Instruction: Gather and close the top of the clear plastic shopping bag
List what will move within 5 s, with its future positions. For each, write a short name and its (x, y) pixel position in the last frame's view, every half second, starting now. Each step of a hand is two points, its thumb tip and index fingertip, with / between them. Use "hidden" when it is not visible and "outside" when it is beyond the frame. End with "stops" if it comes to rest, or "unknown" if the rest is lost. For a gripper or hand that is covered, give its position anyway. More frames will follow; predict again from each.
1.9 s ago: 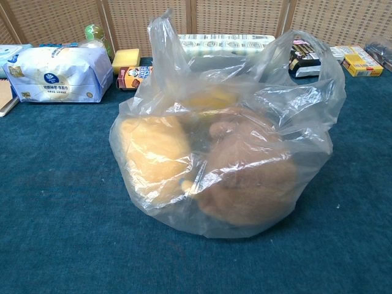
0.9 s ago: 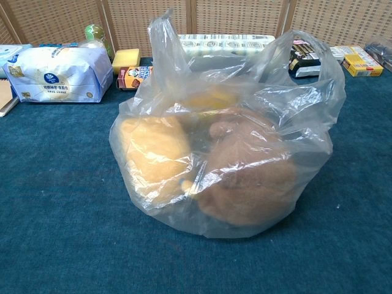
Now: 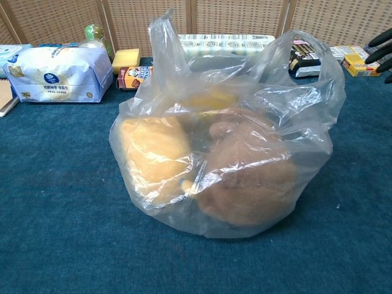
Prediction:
clear plastic shopping bag: (227, 136) (227, 136) (227, 135) (228, 133) (229, 127) (230, 126) (232, 119) (234, 119) (237, 120) (237, 110) (230, 105)
right robot hand: (391, 6)/(369, 45) (380, 6)/(335, 58) (328, 1)/(287, 56) (312, 0)/(264, 36) (309, 0)/(264, 5) (334, 0)/(289, 13) (334, 0)/(290, 0) (321, 0)/(296, 0) (326, 0)/(312, 1) outside outside

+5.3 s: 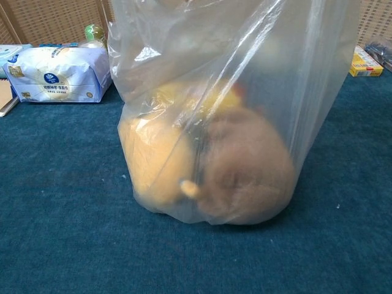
clear plastic shopping bag: (225, 103) (230, 102) (232, 105) (233, 107) (232, 108) (231, 106) (230, 104) (230, 103) (232, 103) stops

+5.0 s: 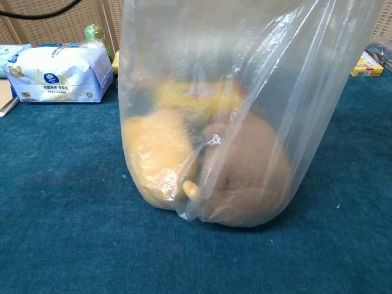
clear plastic shopping bag: (235, 102) (242, 104) (245, 107) (244, 109) (241, 112) (237, 114) (234, 114) (233, 115) (230, 116) (229, 119) (229, 121)

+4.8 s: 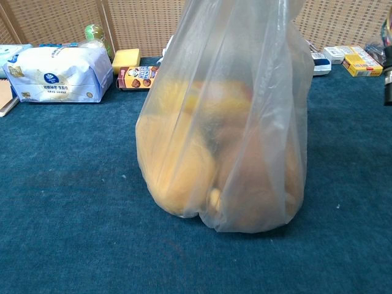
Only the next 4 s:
clear plastic shopping bag: (228, 120) (230, 122) (232, 123) (233, 123) (234, 123) (238, 121) (247, 121) (249, 120) (268, 107)

